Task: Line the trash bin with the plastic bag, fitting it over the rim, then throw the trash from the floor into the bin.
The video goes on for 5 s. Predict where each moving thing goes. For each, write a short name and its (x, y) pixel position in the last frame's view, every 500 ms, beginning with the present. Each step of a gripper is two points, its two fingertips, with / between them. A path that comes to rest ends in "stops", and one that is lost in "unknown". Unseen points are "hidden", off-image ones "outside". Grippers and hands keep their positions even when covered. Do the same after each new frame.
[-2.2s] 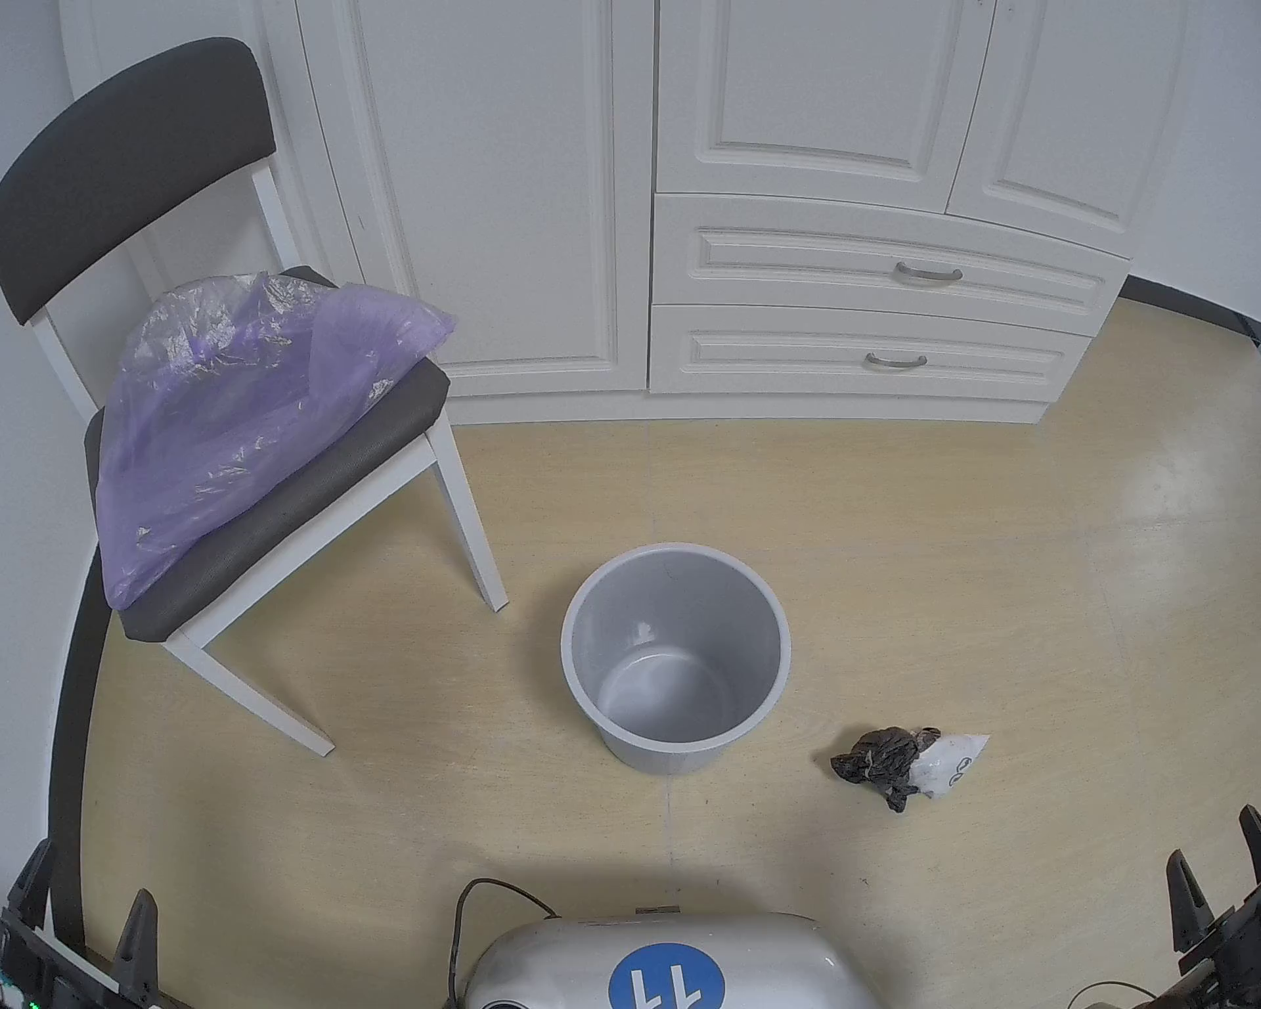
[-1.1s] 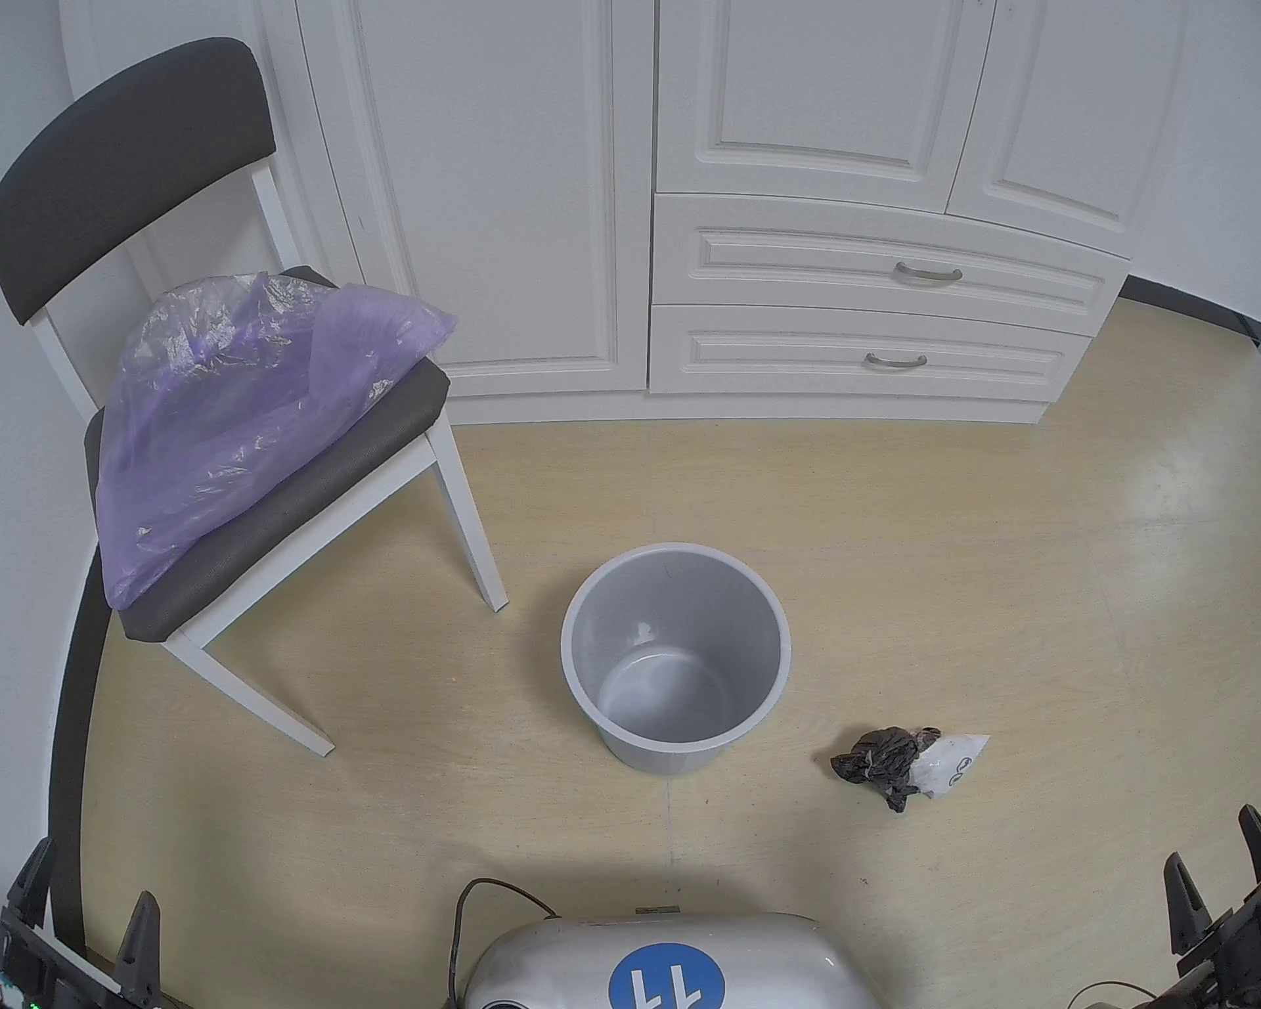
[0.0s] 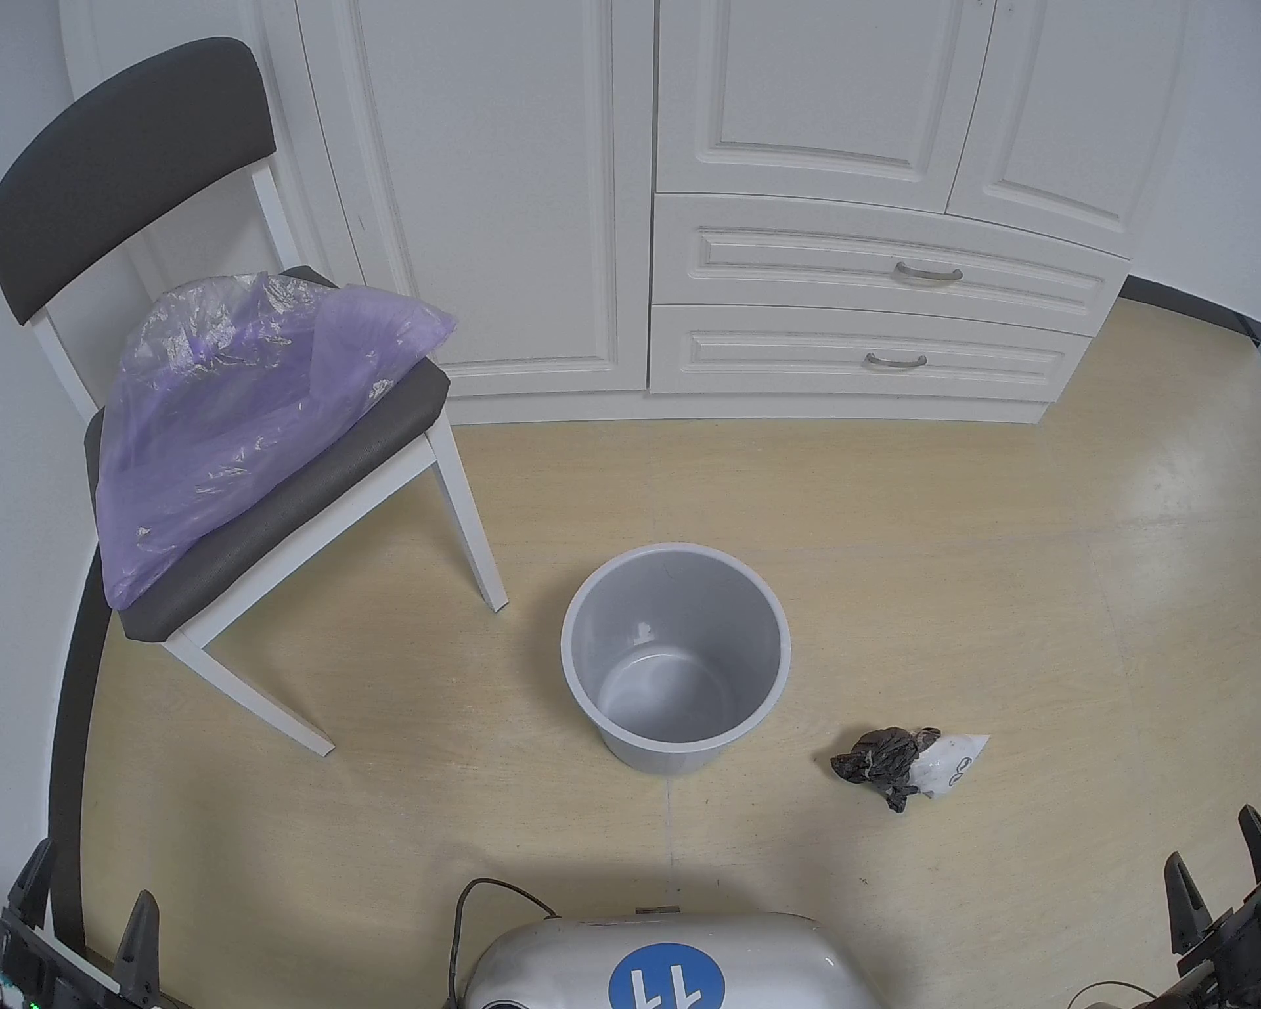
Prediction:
robot's left gripper: (57, 848)/(150, 898) (57, 848)/(149, 897) (57, 848)/(150, 897) (55, 848)/(147, 894) (55, 846)/(147, 894) outside/(44, 831) outside/(72, 808) outside/(76, 681) (16, 576)/(101, 618) (58, 599)/(126, 628) (61, 552)/(124, 555)
robot's right gripper: (1174, 858)/(1243, 813) (1174, 858)/(1242, 813) (1175, 857)/(1243, 813) (1175, 857)/(1243, 813) (1175, 857)/(1243, 812) (1176, 856)/(1242, 813) (1211, 815)/outside (1210, 609)/outside (1152, 549)/(1211, 552) (1135, 544)/(1191, 564) (1158, 516)/(1210, 554)

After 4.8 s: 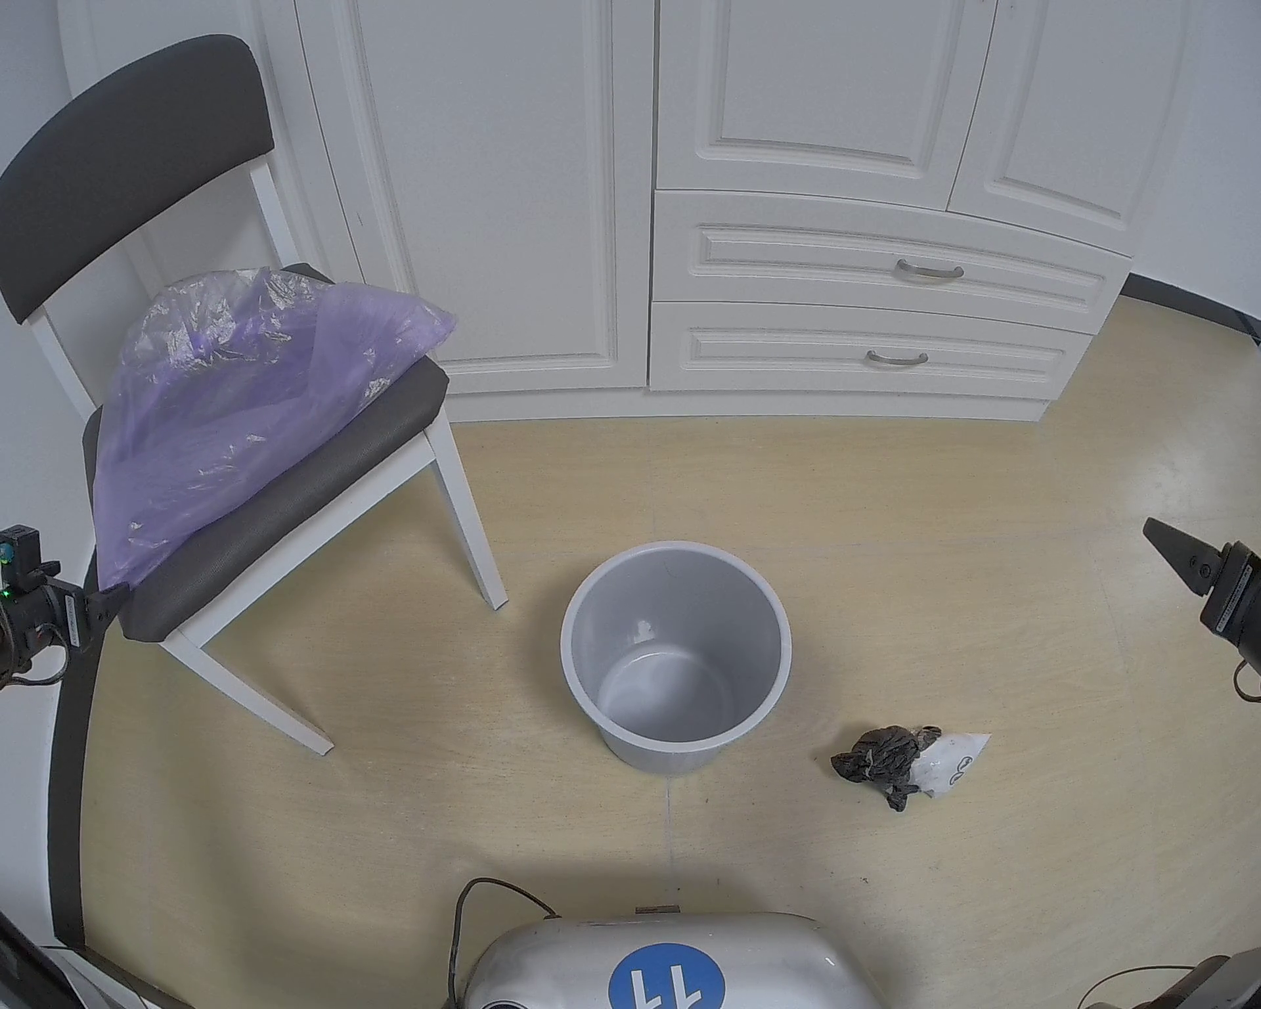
purple plastic bag: (242, 400) (251, 382) (260, 364) (264, 361) (267, 362) (269, 363) (270, 361) (271, 355) (274, 357) (292, 367) (327, 372)
robot's left gripper: (59, 571)/(125, 590) (59, 521)/(114, 502) (56, 477)/(108, 456) (75, 467)/(124, 442) (77, 483)/(130, 472) (86, 489)/(142, 489) (83, 480)/(139, 479) (98, 450)/(151, 444) (131, 454)/(134, 453) (169, 478)/(173, 478) (236, 471)/(241, 471)
robot's right gripper: (1150, 527)/(1204, 560) (1165, 498)/(1214, 542) (1125, 487)/(1175, 523) (1109, 481)/(1159, 516) (1117, 478)/(1165, 513) (1120, 474)/(1167, 510) (1126, 463)/(1172, 501) (1129, 462)/(1174, 500) (1126, 469)/(1172, 506) (1113, 491)/(1161, 521) (1094, 509)/(1151, 533)

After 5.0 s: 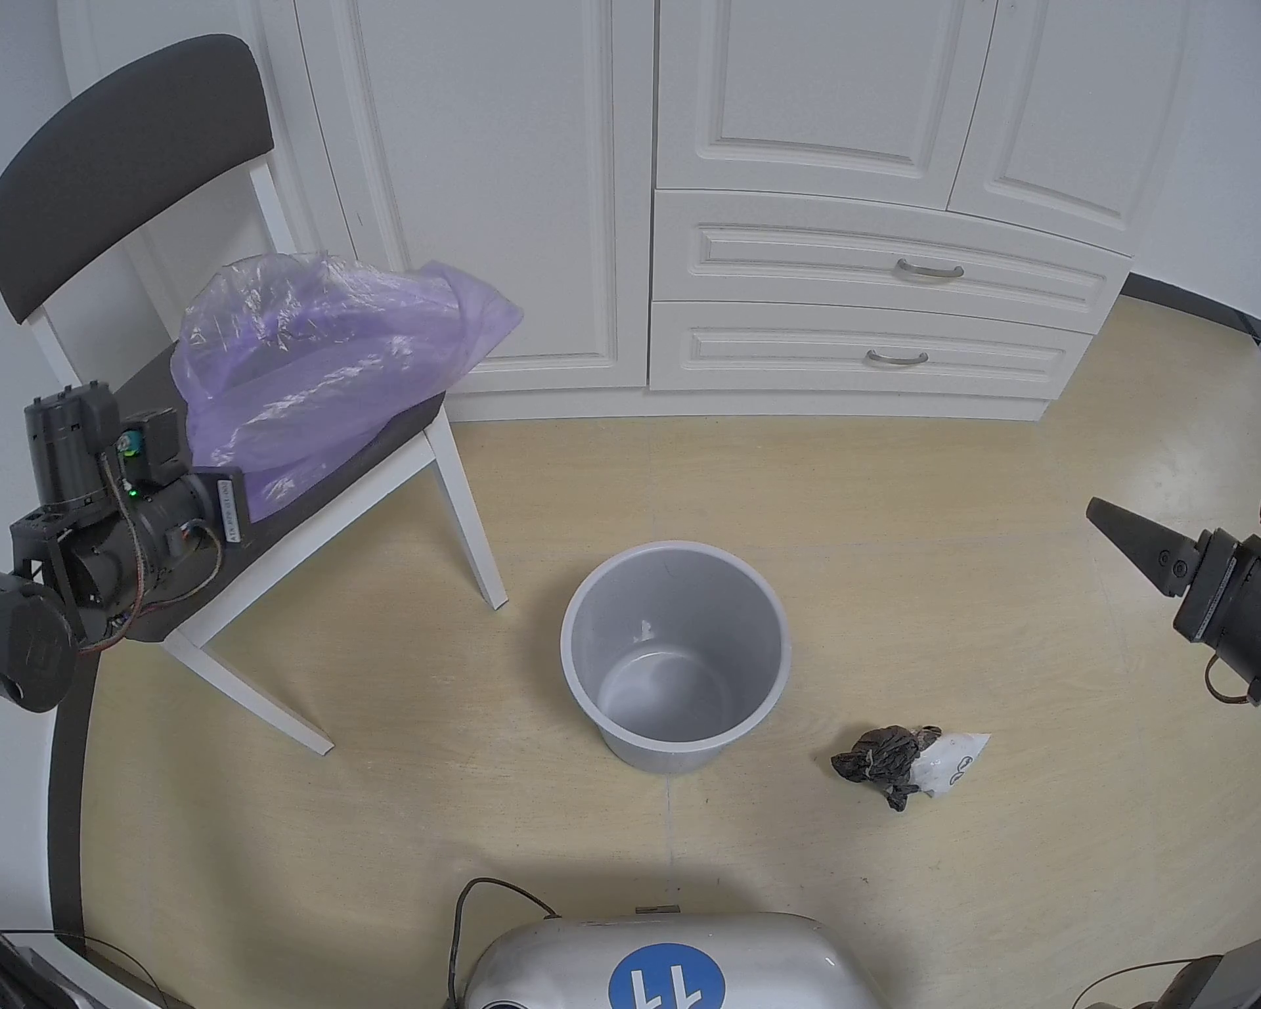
purple plastic bag: (327, 372) (435, 398) (625, 453) (695, 576) (698, 653) (683, 634) (668, 587) (646, 539) (609, 531) (583, 528) (601, 508)
robot's left gripper: (236, 471)/(241, 471) (402, 468)/(410, 469) (542, 461)/(551, 459) (573, 534)/(582, 532) (623, 623)/(632, 622) (625, 628)/(635, 627) (644, 448)/(653, 443) (632, 466)/(640, 461) (574, 474)/(581, 469) (560, 443)/(566, 437) (621, 388)/(628, 381)
robot's right gripper: (1094, 509)/(1151, 533) (1089, 531)/(1151, 541) (1074, 557)/(1139, 559) (1058, 575)/(1126, 574) (1035, 602)/(1108, 595) (1000, 588)/(1077, 581) (923, 704)/(1006, 663) (881, 780)/(970, 726) (876, 784)/(967, 738) (863, 777)/(954, 736) (791, 771)/(880, 739)

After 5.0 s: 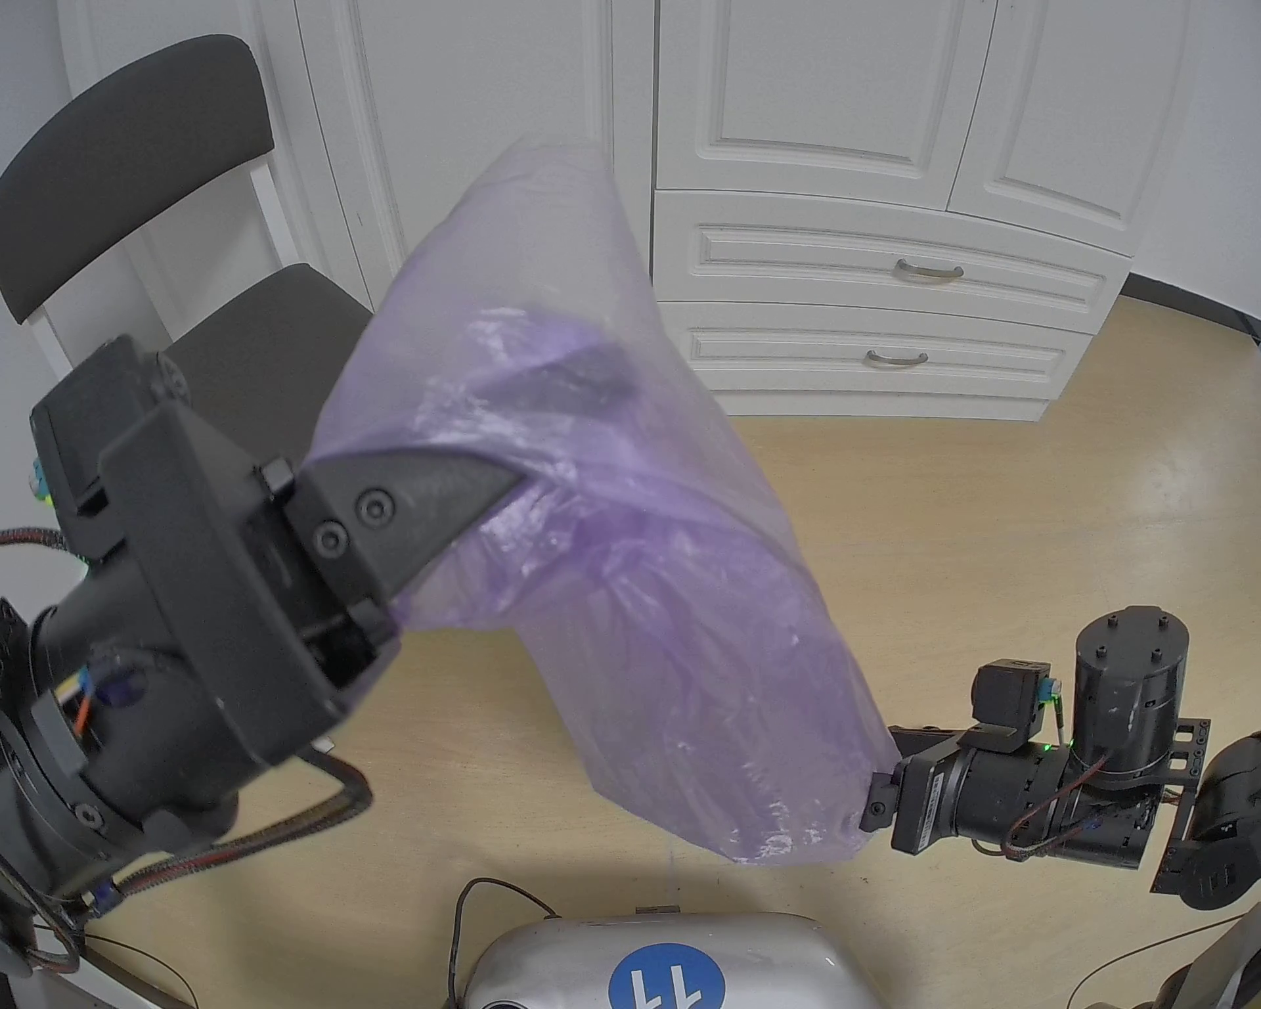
purple plastic bag: (601, 508) (579, 461) (548, 419) (519, 395) (503, 392) (496, 398) (493, 398) (489, 388) (516, 418) (579, 522) (648, 572)
robot's left gripper: (621, 388)/(628, 381) (570, 312)/(575, 303) (491, 218)/(493, 205) (438, 161)/(437, 147) (435, 156)/(434, 142) (428, 120)/(426, 105) (434, 121)/(432, 106) (425, 105)/(423, 90) (435, 168)/(433, 154) (508, 357)/(511, 351) (555, 441)/(560, 437)
robot's right gripper: (791, 771)/(880, 739) (782, 702)/(865, 692) (777, 640)/(854, 647) (766, 663)/(845, 667) (754, 664)/(832, 671) (722, 702)/(799, 706) (717, 700)/(792, 712) (720, 689)/(783, 705) (759, 689)/(763, 690) (799, 643)/(803, 644) (842, 652)/(847, 653)

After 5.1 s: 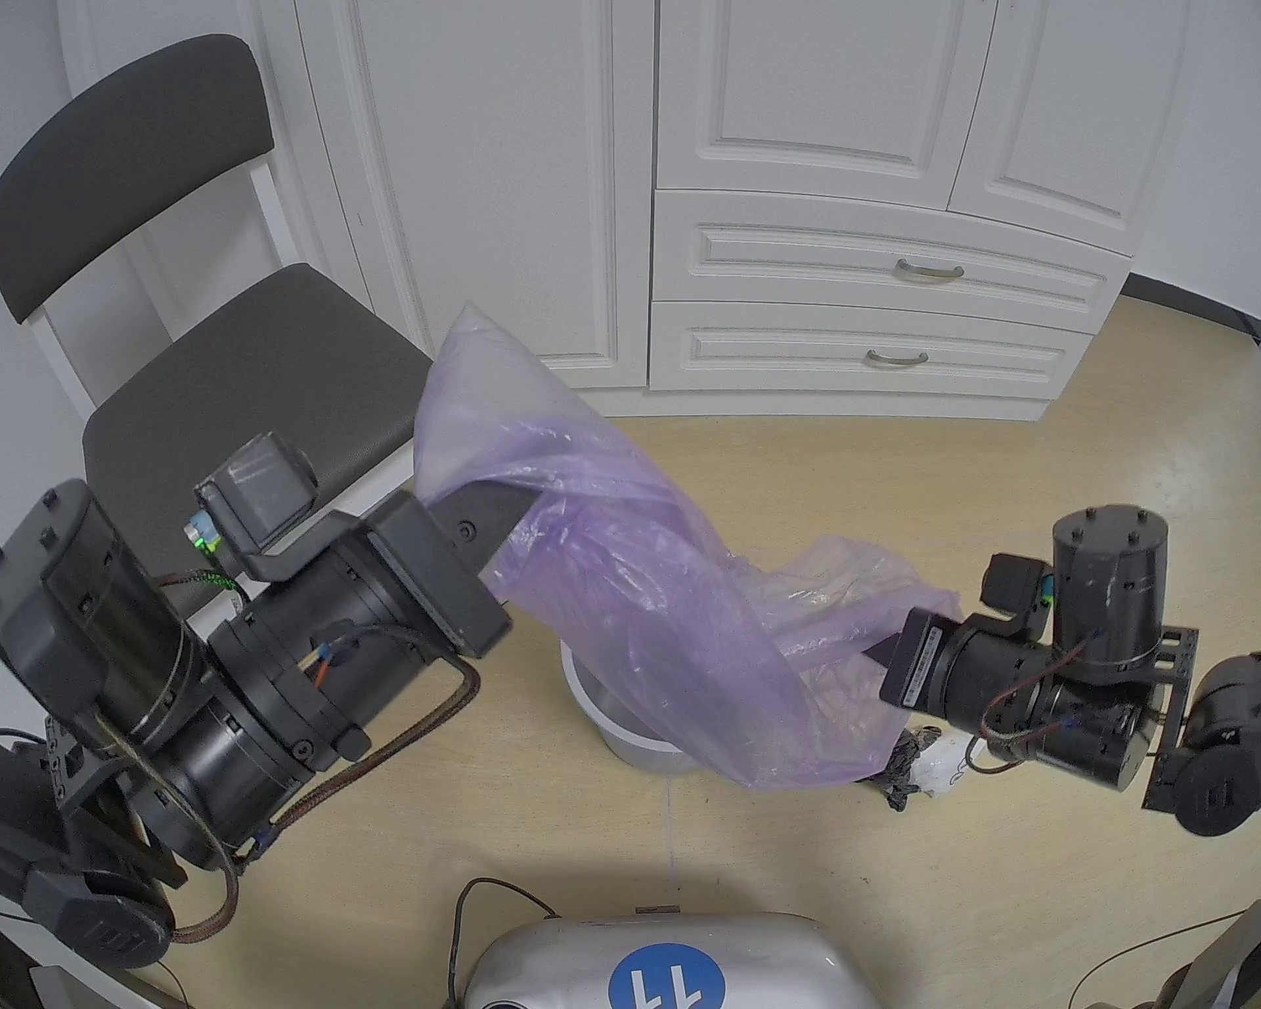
purple plastic bag: (662, 581) (707, 601) (721, 638) (721, 646) (721, 654) (721, 662) (717, 652) (717, 646) (713, 635) (708, 624) (706, 619)
robot's left gripper: (558, 453)/(565, 451) (566, 513)/(573, 511) (552, 528)/(560, 528) (552, 627)/(559, 628) (518, 619)/(526, 620) (479, 625)/(487, 626) (479, 619)/(487, 620) (479, 612)/(486, 613) (498, 595)/(505, 595) (472, 582)/(478, 582) (467, 590)/(473, 590)
robot's right gripper: (854, 637)/(859, 639) (899, 599)/(904, 600) (923, 625)/(928, 625) (954, 639)/(959, 638) (987, 667)/(992, 665) (1011, 660)/(1016, 658) (1007, 661)/(1013, 659) (1009, 661)/(1015, 659) (991, 646)/(995, 645) (1005, 637)/(1010, 636) (1012, 647)/(1017, 646)

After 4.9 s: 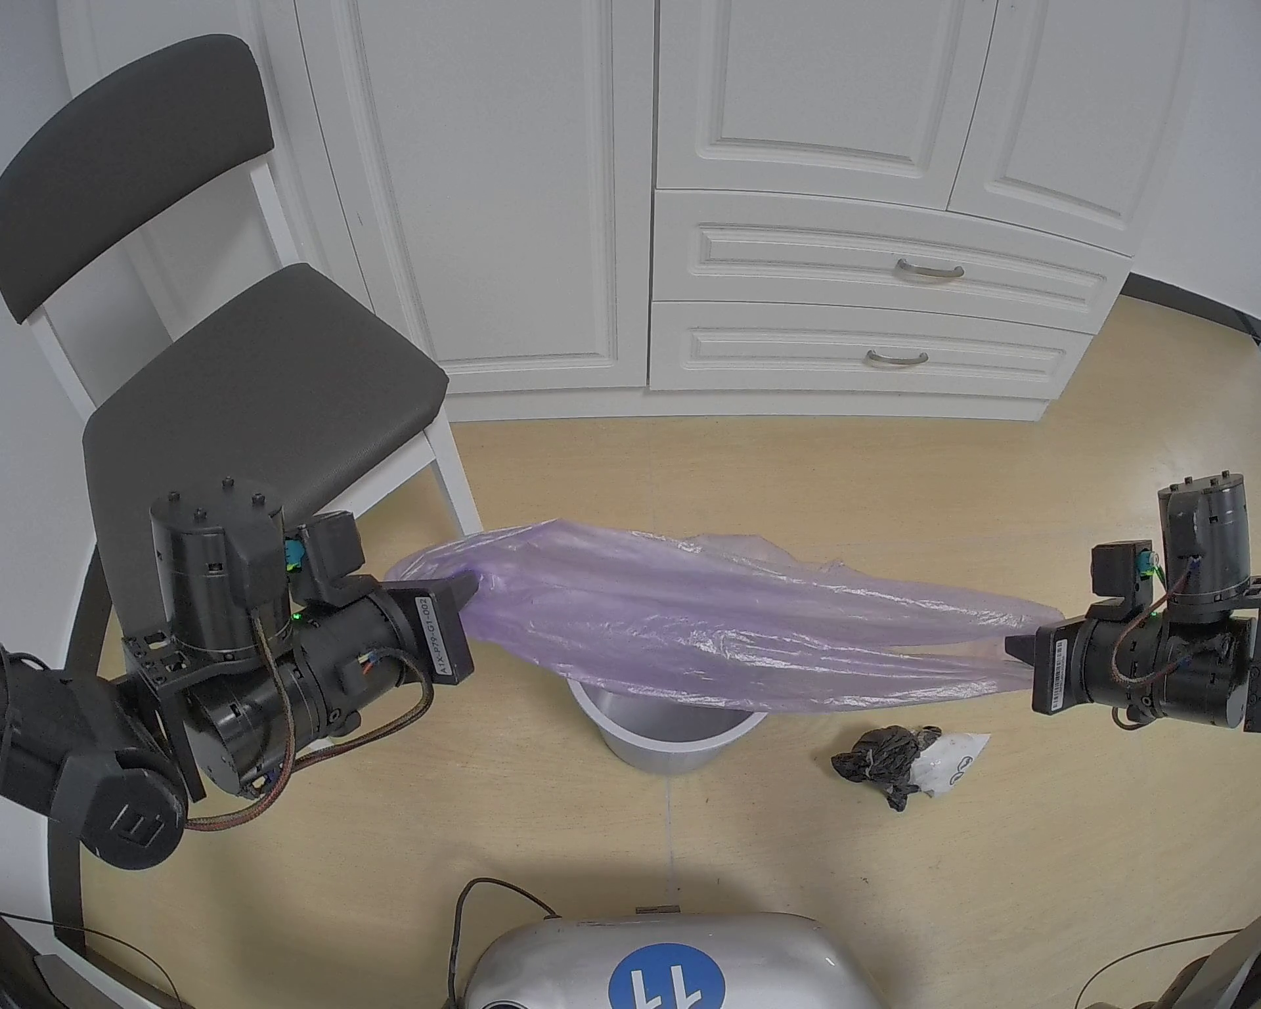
purple plastic bag: (705, 619) (708, 622) (715, 633) (725, 650) (732, 662) (727, 652) (707, 651) (691, 650) (683, 646) (675, 642) (674, 631)
robot's left gripper: (467, 587)/(473, 586) (459, 595)/(465, 595) (466, 601)/(472, 601) (517, 610)/(524, 610) (570, 616)/(578, 617) (627, 622)/(635, 623) (640, 637)/(647, 637) (632, 633)/(638, 632) (620, 589)/(625, 588) (581, 560)/(586, 559) (530, 547)/(534, 545)
robot's right gripper: (1010, 644)/(1015, 642) (1015, 658)/(1019, 656) (1016, 658)/(1021, 657) (986, 659)/(990, 657) (944, 655)/(949, 653) (869, 622)/(875, 621) (770, 620)/(775, 620) (745, 651)/(750, 652) (744, 642)/(749, 644) (762, 612)/(766, 614) (819, 567)/(822, 570)

